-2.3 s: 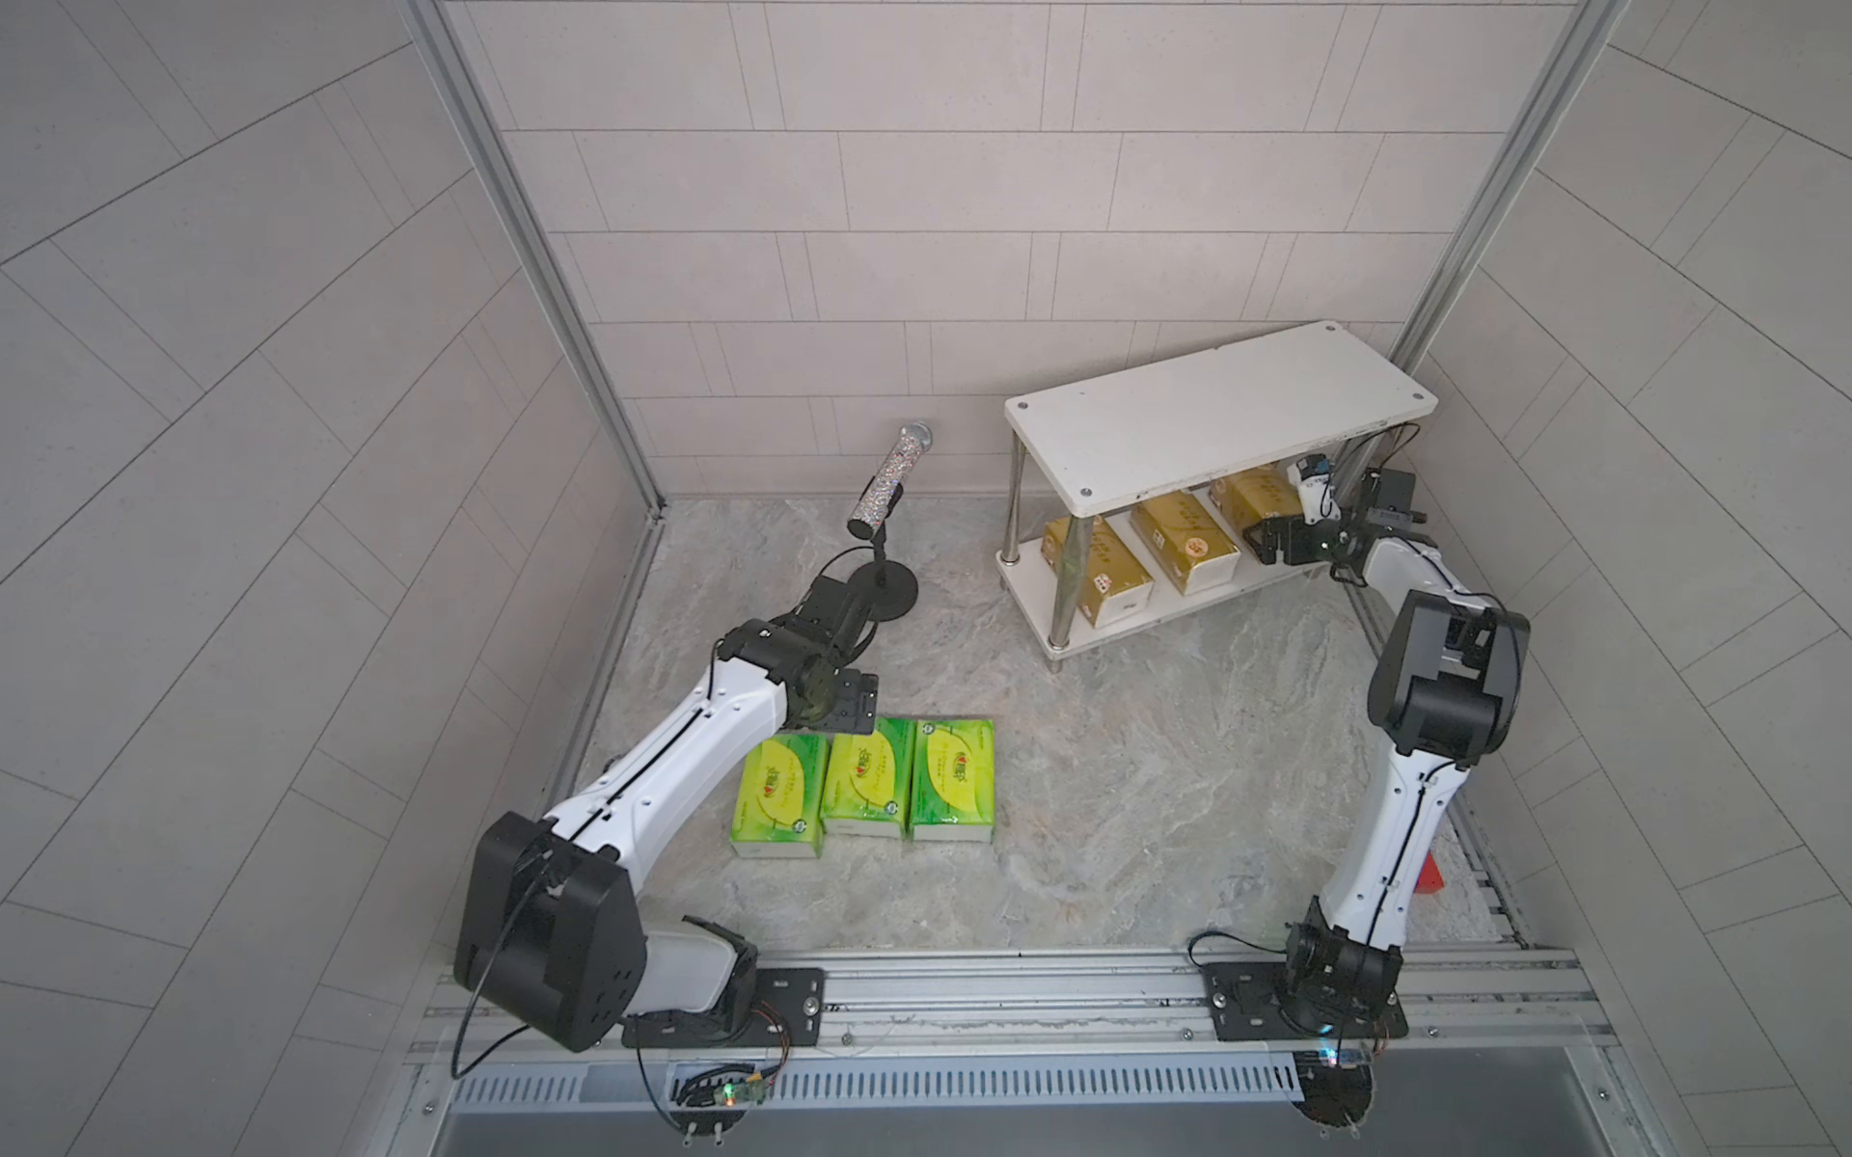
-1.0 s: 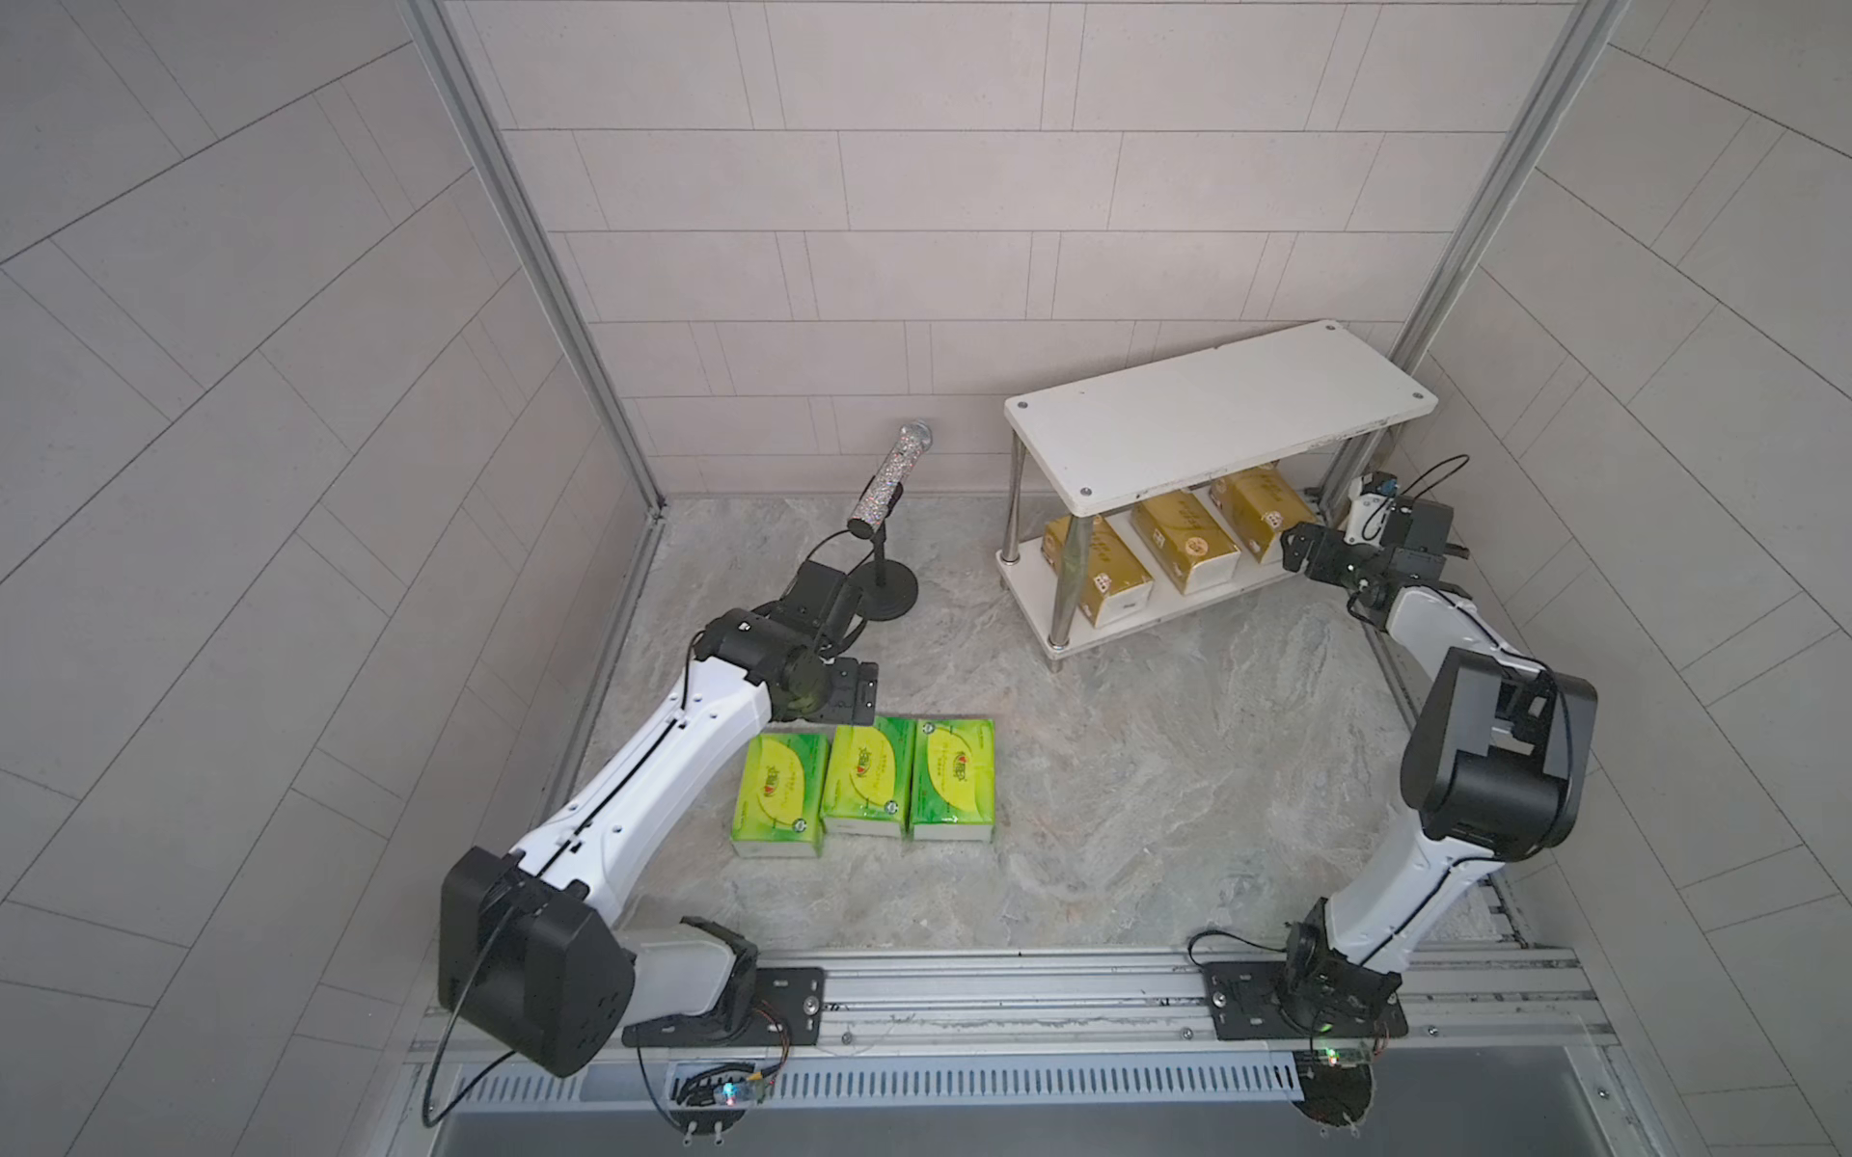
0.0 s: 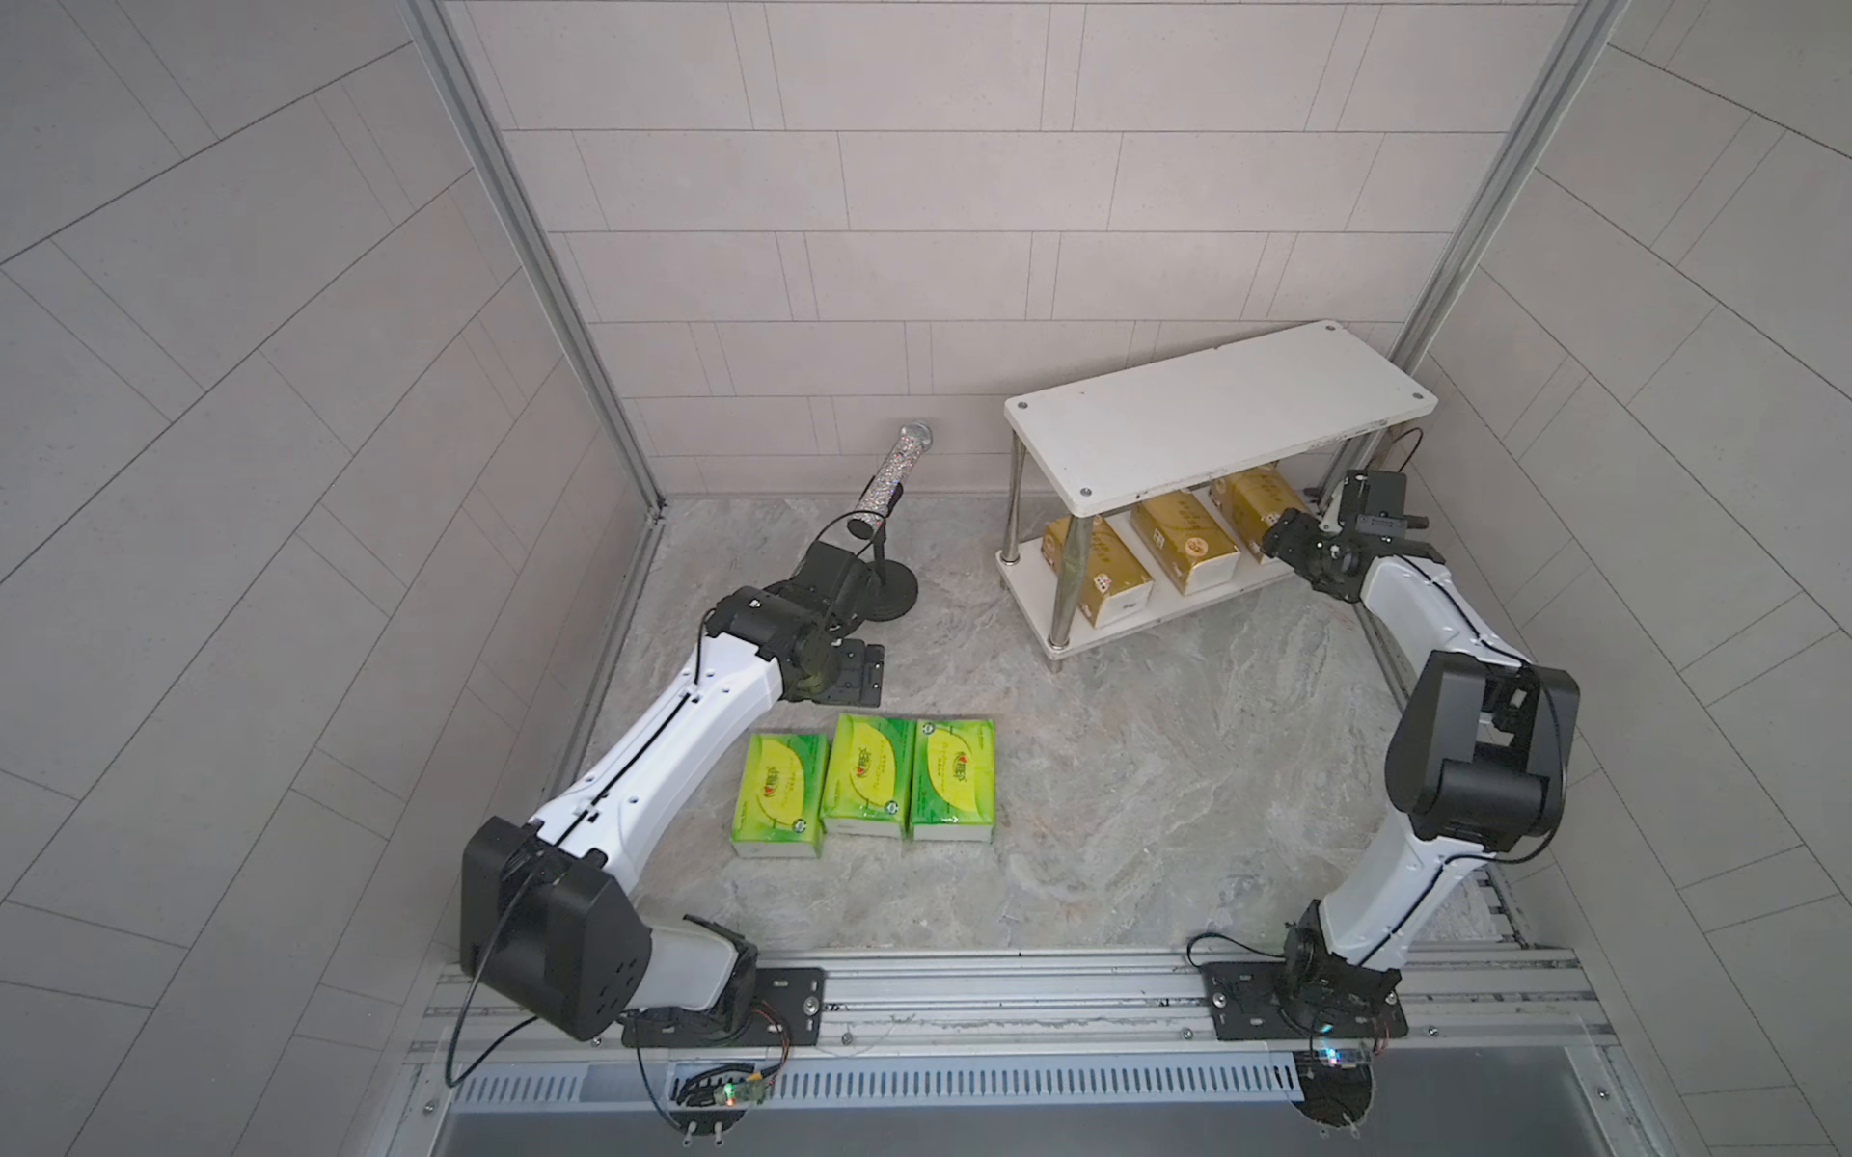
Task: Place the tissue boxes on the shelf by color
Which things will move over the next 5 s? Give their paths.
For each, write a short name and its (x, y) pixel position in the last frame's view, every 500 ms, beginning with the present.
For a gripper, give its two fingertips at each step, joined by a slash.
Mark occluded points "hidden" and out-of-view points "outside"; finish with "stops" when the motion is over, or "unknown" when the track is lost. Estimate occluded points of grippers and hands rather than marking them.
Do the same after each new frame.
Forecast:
left gripper: (880, 703)/(883, 654) (880, 703)/(883, 654) (880, 703)/(883, 654) (879, 702)/(881, 653) (877, 700)/(880, 651) (875, 702)/(878, 651) (885, 721)/(889, 669) (908, 760)/(915, 708) (943, 802)/(954, 750) (940, 797)/(949, 746) (910, 788)/(919, 739)
right gripper: (1265, 544)/(1285, 515) (1263, 542)/(1285, 513) (1264, 539)/(1287, 510) (1266, 537)/(1289, 508) (1267, 535)/(1290, 506) (1264, 535)/(1289, 506) (1259, 557)/(1285, 524) (1246, 606)/(1270, 565) (1157, 714)/(1170, 669) (1032, 788)/(1034, 740) (969, 782)/(975, 738)

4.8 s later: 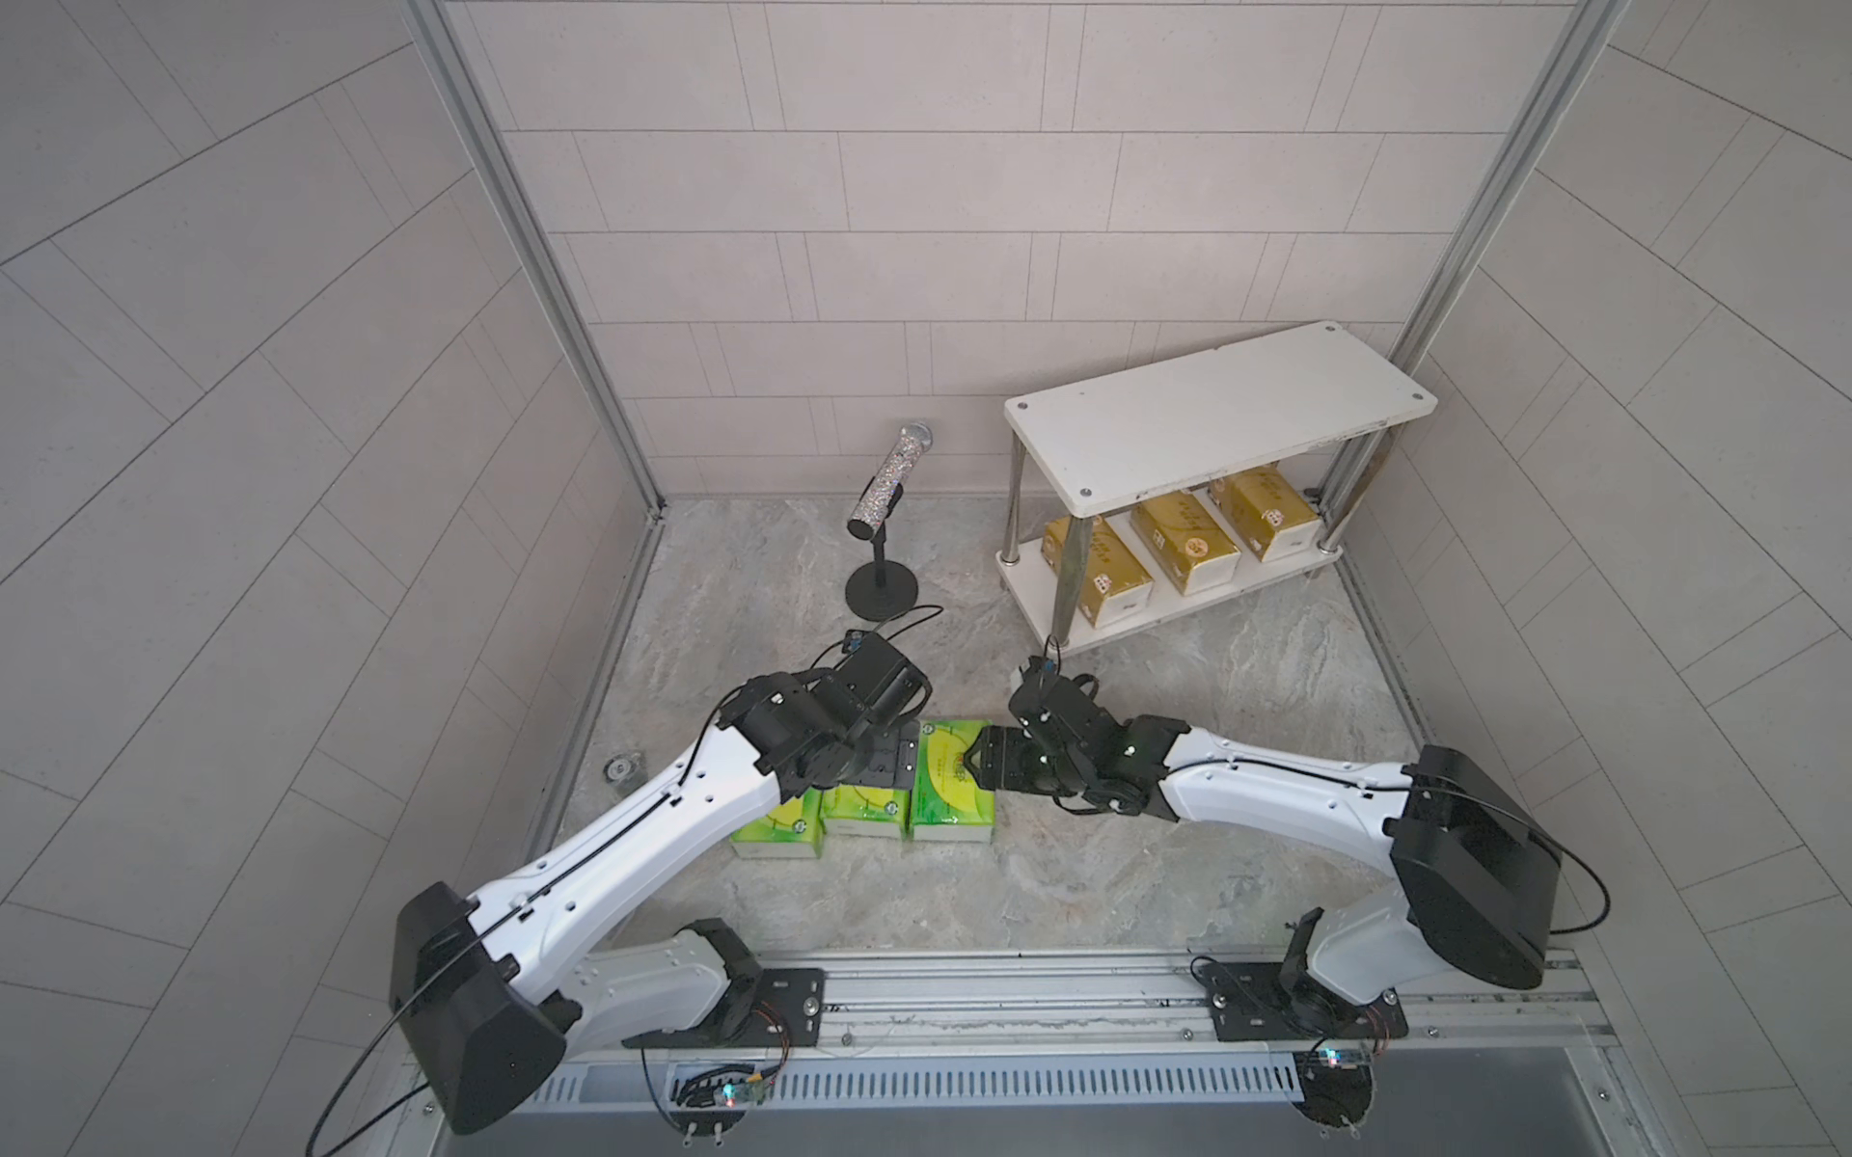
green tissue pack: (952, 778) (956, 779) (976, 780) (996, 772) (1013, 767) (1013, 767) (1011, 764) (1003, 752) (992, 717) (980, 706) (973, 700)
left gripper: (909, 787)/(917, 738) (918, 790)/(927, 740) (951, 791)/(959, 739) (989, 784)/(993, 734) (1013, 780)/(1014, 731) (1025, 777)/(1019, 731) (1025, 769)/(1019, 735) (1012, 755)/(1007, 723) (998, 723)/(990, 688) (980, 706)/(971, 676) (968, 696)/(957, 670)
right gripper: (975, 781)/(978, 735) (968, 784)/(978, 743) (991, 785)/(1003, 752) (1015, 774)/(1027, 752) (1033, 767)/(1042, 749) (1033, 766)/(1042, 749) (1041, 763)/(1047, 746) (1083, 761)/(1074, 729) (1097, 804)/(1074, 761) (1048, 812)/(1044, 759) (984, 796)/(1018, 742)

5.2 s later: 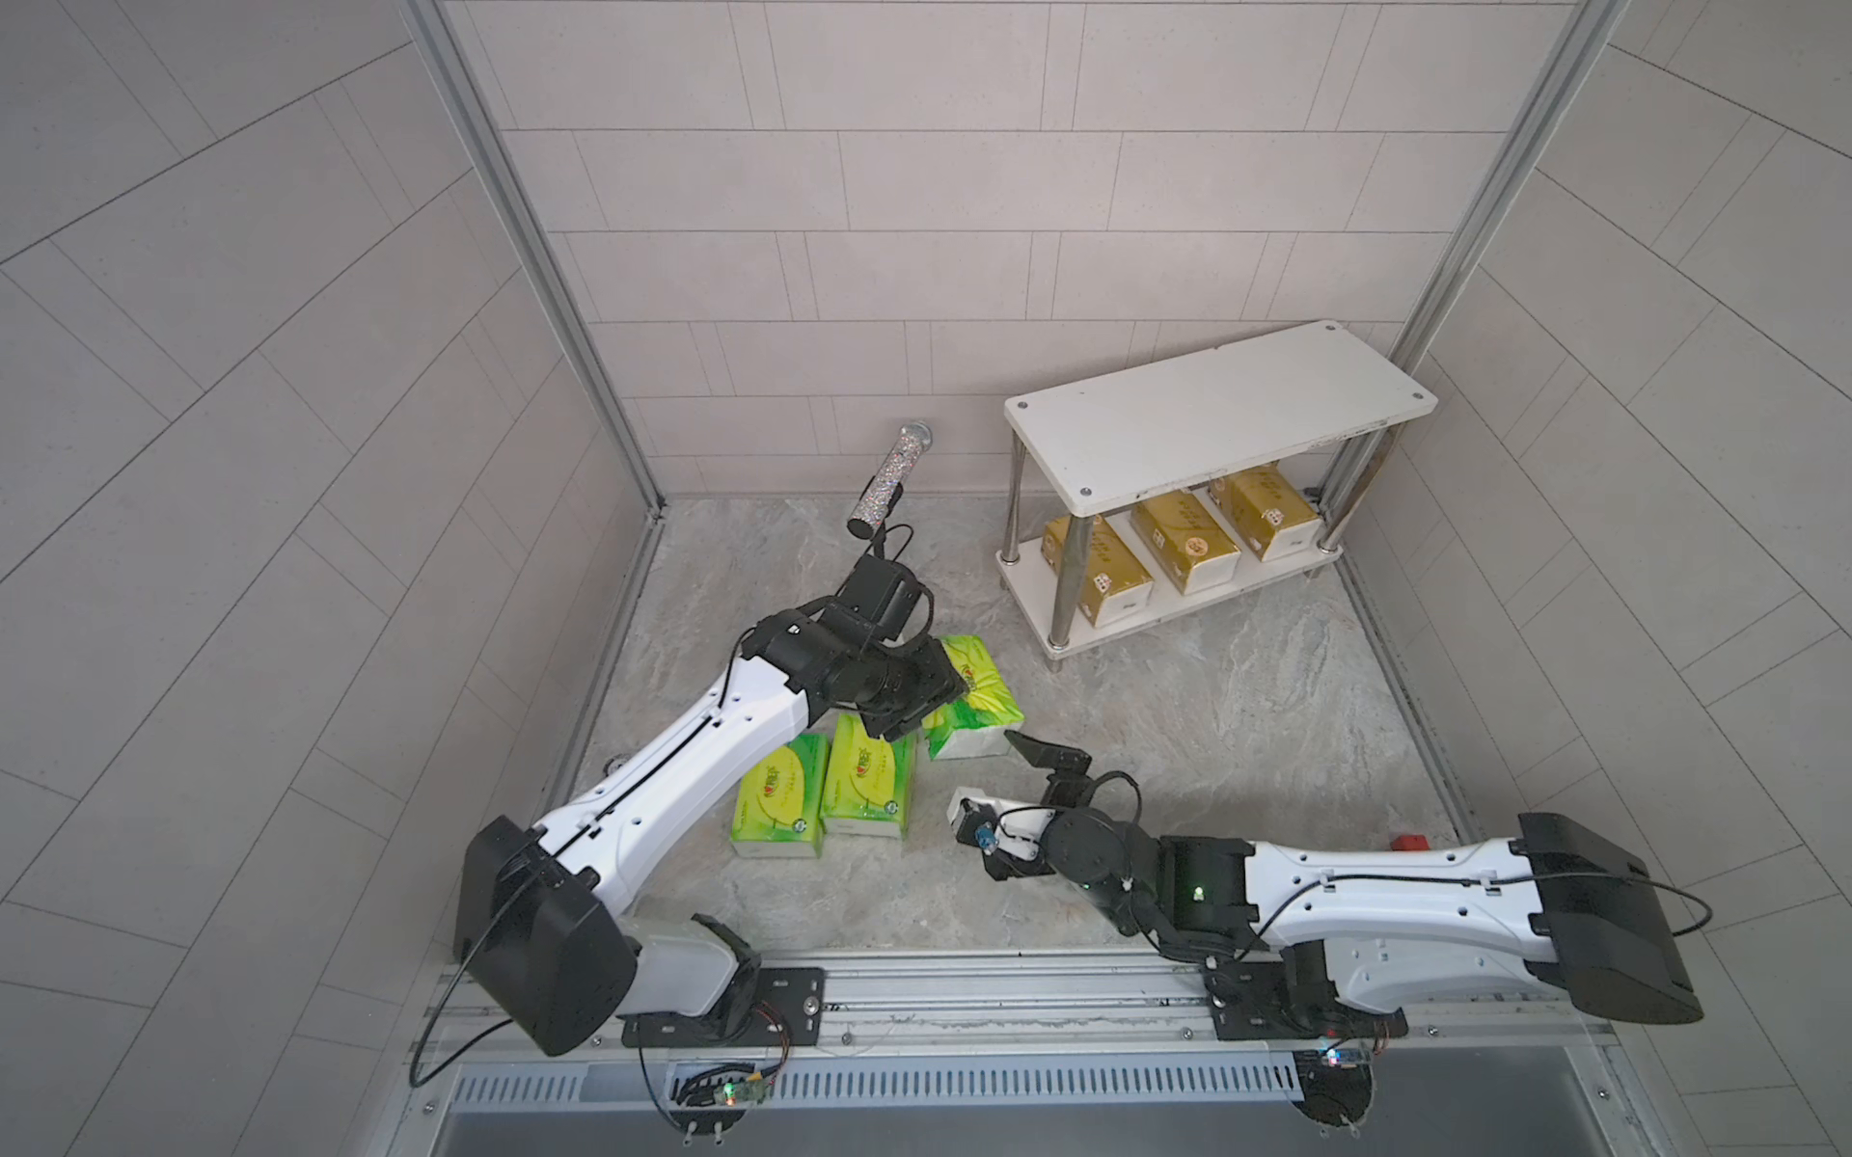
green tissue pack: (969, 697) (964, 700) (961, 700) (961, 700) (952, 703) (947, 656) (962, 561) (1031, 426) (1094, 382) (1094, 391) (1095, 399)
left gripper: (964, 691)/(952, 668) (961, 694)/(949, 668) (958, 694)/(946, 668) (958, 694)/(943, 662) (897, 674)/(932, 628) (854, 669)/(858, 620) (829, 670)/(814, 622) stops
right gripper: (958, 790)/(1007, 735) (946, 758)/(1004, 700) (935, 743)/(984, 697) (935, 740)/(975, 703) (935, 743)/(975, 706) (936, 702)/(979, 661) (959, 614)/(1003, 573) (1031, 484)/(1074, 448) (1092, 432)/(1134, 401) (1097, 444)/(1139, 410) (1101, 456)/(1147, 414)

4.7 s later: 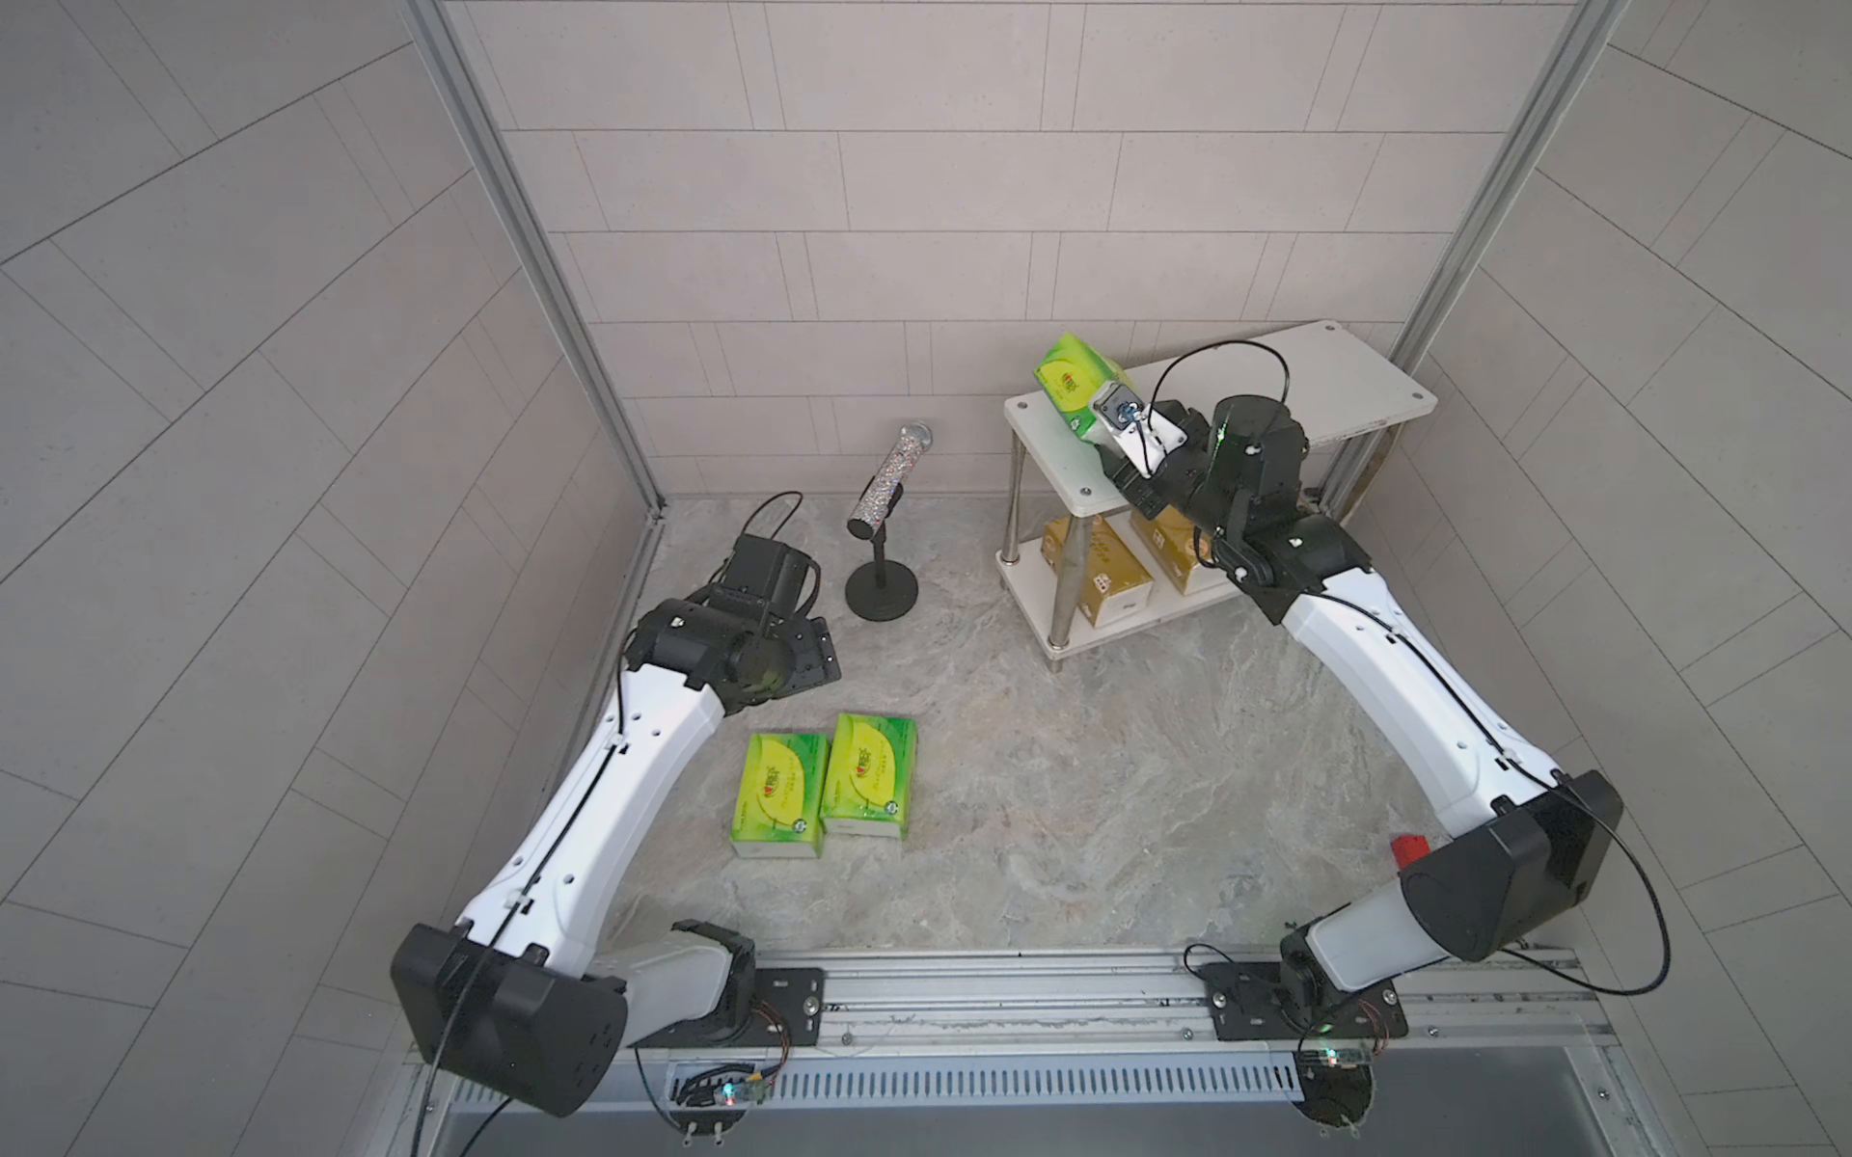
green tissue pack: (1094, 393) (1096, 403) (1100, 406) (1113, 409) (1110, 414) (1108, 417) (1106, 417) (1103, 417) (1169, 392) (1279, 373) (1293, 367)
left gripper: (836, 680)/(825, 631) (839, 677)/(827, 631) (839, 677)/(828, 631) (839, 677)/(828, 631) (841, 677)/(830, 631) (850, 681)/(841, 634) (871, 690)/(866, 642) (882, 694)/(879, 645) (885, 694)/(882, 645) (906, 712)/(909, 662) (906, 746)/(912, 694)
right gripper: (1097, 448)/(1140, 414) (1104, 460)/(1152, 414) (1115, 466)/(1167, 412) (1129, 480)/(1185, 409) (1132, 493)/(1204, 414) (1120, 489)/(1197, 418) (1083, 460)/(1152, 423) (1074, 446)/(1137, 423) (1138, 419)/(1196, 404) (1253, 390)/(1311, 382) (1276, 382)/(1331, 373)

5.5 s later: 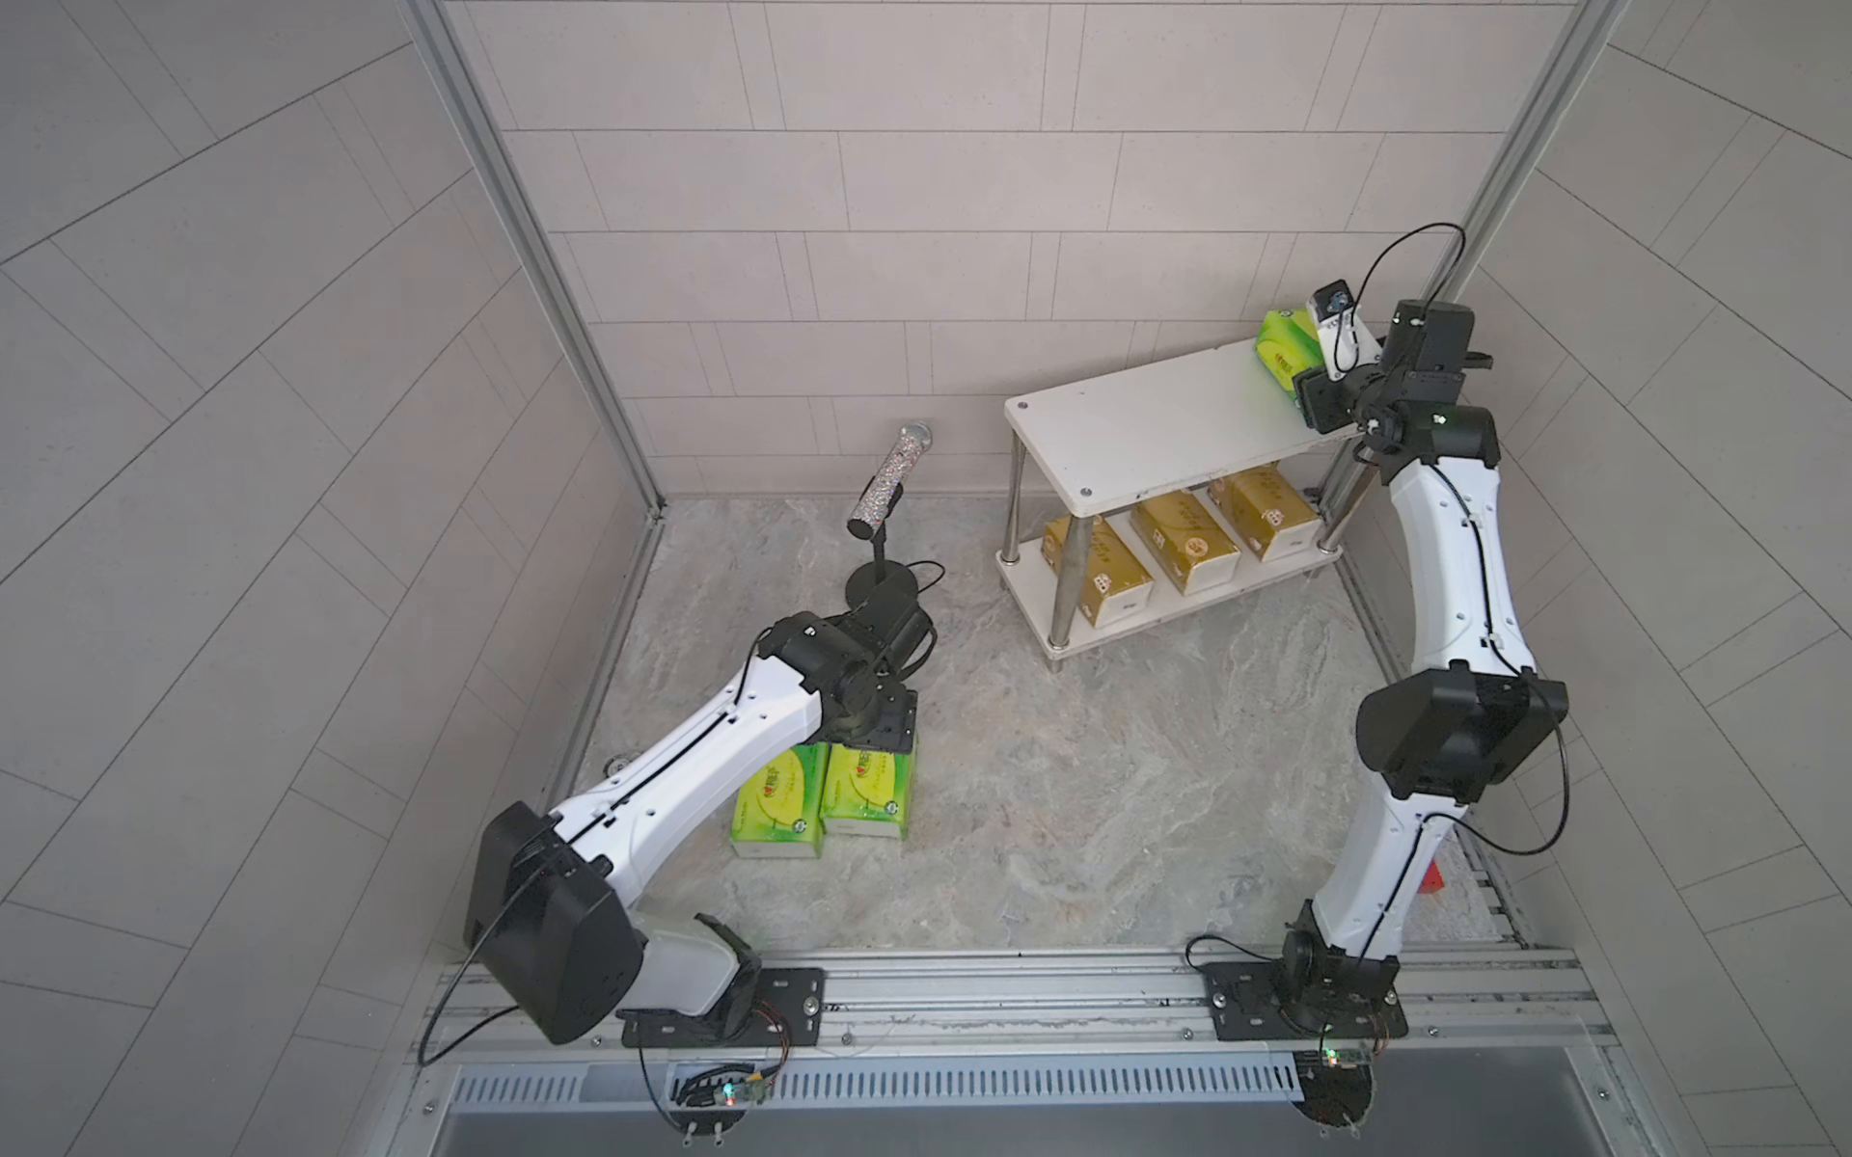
green tissue pack: (868, 775) (868, 775) (868, 775) (868, 775) (868, 775) (868, 775) (868, 775) (868, 775) (868, 775) (905, 772) (932, 769)
left gripper: (906, 752)/(915, 700) (912, 755)/(918, 703) (914, 755)/(919, 703) (913, 754)/(919, 702) (908, 751)/(914, 699) (913, 751)/(918, 699) (922, 767)/(930, 715) (916, 793)/(925, 743) (921, 796)/(928, 747) (963, 776)/(962, 728) (992, 761)/(987, 714)
right gripper: (1296, 382)/(1348, 364) (1313, 384)/(1363, 358) (1310, 381)/(1365, 357) (1310, 376)/(1367, 350) (1336, 376)/(1358, 333) (1328, 447)/(1339, 391) (1260, 623)/(1259, 573) (1160, 751)/(1148, 712) (1115, 782)/(1098, 744) (1107, 794)/(1089, 756) (1105, 801)/(1088, 764)

